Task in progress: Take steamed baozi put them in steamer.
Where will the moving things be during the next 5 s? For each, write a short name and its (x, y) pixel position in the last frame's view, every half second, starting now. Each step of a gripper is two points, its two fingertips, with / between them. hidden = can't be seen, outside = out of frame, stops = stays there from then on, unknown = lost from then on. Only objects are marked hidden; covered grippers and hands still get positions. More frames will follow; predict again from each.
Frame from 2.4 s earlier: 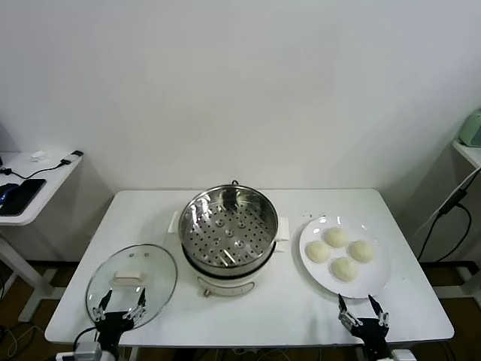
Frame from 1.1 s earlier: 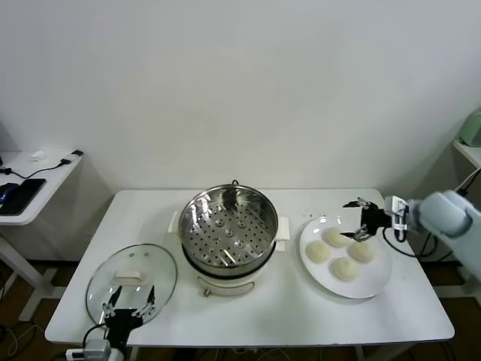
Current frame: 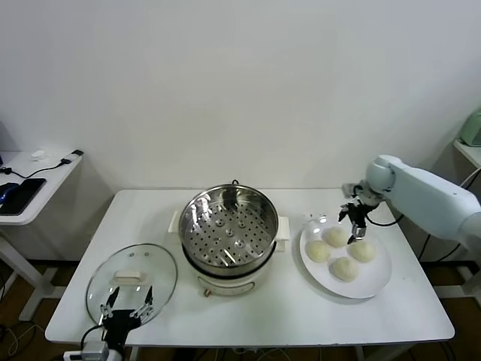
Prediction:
white baozi: (336, 237) (334, 236) (334, 235) (304, 225) (274, 214) (243, 203) (239, 206) (235, 209) (232, 211) stops
left gripper: (119, 286)/(151, 285) (119, 287)/(153, 286) (123, 287)/(156, 287) (125, 286)/(159, 286) (128, 285)/(161, 285) stops
right gripper: (348, 244)/(338, 221) (340, 245)/(334, 223) (337, 244)/(332, 226) (310, 230)/(298, 216) (283, 216)/(264, 206) (256, 202)/(230, 196) (259, 199)/(231, 192) (261, 197)/(233, 187) (271, 202)/(244, 189) (313, 233)/(296, 213) (333, 255)/(325, 231)

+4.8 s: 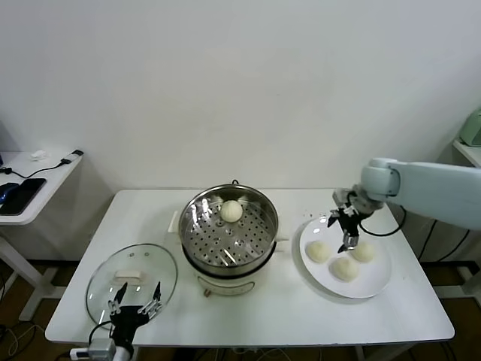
white baozi: (318, 251) (318, 251) (317, 251) (313, 226) (275, 197) (225, 208) (211, 224) (205, 231) stops
left gripper: (127, 281)/(160, 281) (129, 284)/(162, 284) (130, 284)/(163, 284) (134, 283)/(167, 284) (140, 281)/(173, 282) (144, 280)/(177, 282) (146, 280)/(179, 281) (147, 280)/(180, 281) (147, 279)/(180, 281) (145, 280)/(178, 281) (142, 282)/(175, 283)
right gripper: (338, 252)/(328, 227) (326, 260)/(321, 235) (320, 261)/(316, 240) (315, 236)/(312, 216) (278, 208)/(274, 187) (227, 219)/(224, 197) (214, 234)/(211, 213) (209, 239)/(205, 216) (261, 213)/(250, 190) (321, 238)/(311, 213) (355, 268)/(348, 242)

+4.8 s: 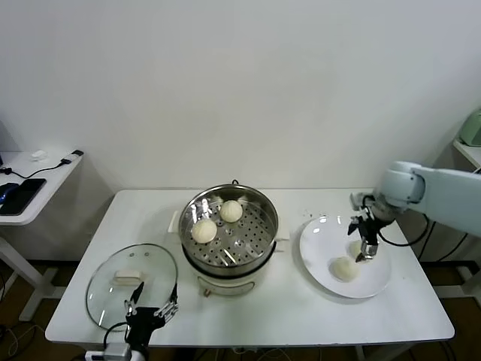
white baozi: (345, 269) (345, 269) (344, 269) (311, 244) (277, 219) (243, 221) (226, 249) (222, 255) stops
left gripper: (144, 281)/(177, 282) (141, 284)/(174, 285) (141, 285)/(175, 286) (144, 286)/(178, 287) (148, 286)/(181, 288) stops
right gripper: (356, 262)/(348, 235) (354, 278)/(347, 253) (347, 281)/(342, 256) (317, 255)/(305, 233) (287, 229)/(267, 210) (257, 226)/(231, 212) (241, 250)/(213, 242) (255, 252)/(229, 242) (301, 242)/(280, 226) (348, 231)/(331, 210) (365, 234)/(353, 211)

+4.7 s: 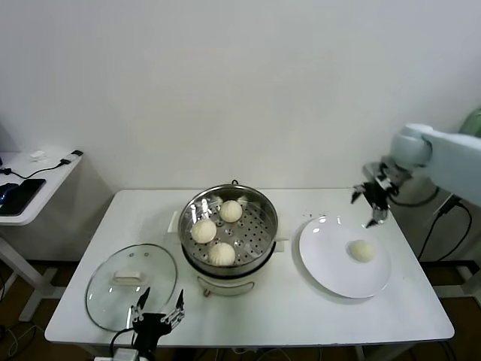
white baozi: (362, 250) (362, 250) (361, 249) (360, 244) (322, 201) (271, 203) (257, 221) (255, 233) stops
left gripper: (150, 287)/(183, 289) (149, 288)/(182, 290) (149, 290)/(182, 292) (149, 291)/(183, 293) (152, 287)/(185, 288) (153, 285)/(186, 286) (153, 285)/(186, 286) (153, 285)/(186, 286) (146, 281)/(180, 280) (140, 270)/(174, 270) (134, 259)/(168, 260)
right gripper: (366, 227)/(352, 203) (365, 238)/(354, 216) (364, 249)/(357, 228) (361, 253)/(357, 234) (323, 211)/(320, 191) (272, 212)/(268, 192) (259, 229)/(256, 209) (256, 242)/(252, 218) (242, 212)/(241, 190) (269, 181)/(280, 164) (306, 165)/(329, 153)

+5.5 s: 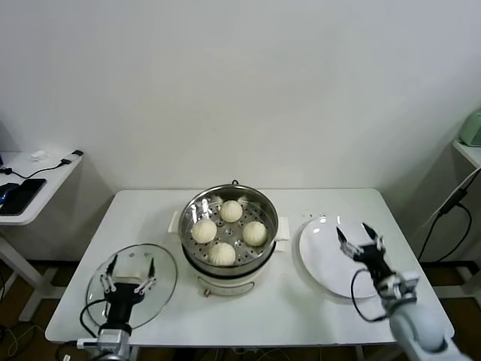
glass lid with white handle: (132, 287) (132, 287) (132, 287) (132, 287) (131, 287) (128, 285) (138, 259) (150, 230) (186, 223) (231, 224) (230, 228)
left gripper: (117, 254)/(153, 256) (104, 262)/(128, 275) (110, 260)/(127, 276) (117, 258)/(127, 276) (121, 262)/(125, 276) (121, 262)/(123, 272) (128, 234)/(130, 244) (136, 204)/(139, 214) (174, 196)/(176, 206) (222, 196)/(224, 205) (224, 199)/(226, 208)
right gripper: (337, 227)/(363, 223) (341, 250)/(368, 249) (340, 255)/(367, 255) (338, 259)/(366, 259) (335, 260)/(363, 259) (334, 259)/(362, 258) (331, 259)/(360, 258) (329, 260)/(358, 258) (334, 260)/(363, 258) (341, 260)/(371, 258) (347, 255)/(378, 254)

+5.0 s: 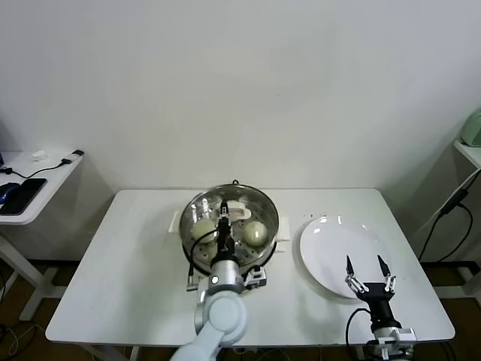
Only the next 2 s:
left gripper: (224, 199)/(225, 208) (226, 197)/(227, 209) (213, 195)/(221, 209) (178, 191)/(204, 208) (116, 225)/(150, 230)
right gripper: (347, 255)/(378, 254) (345, 253)/(376, 252) (342, 252)/(373, 251) (337, 252)/(367, 251) (337, 253)/(367, 253)

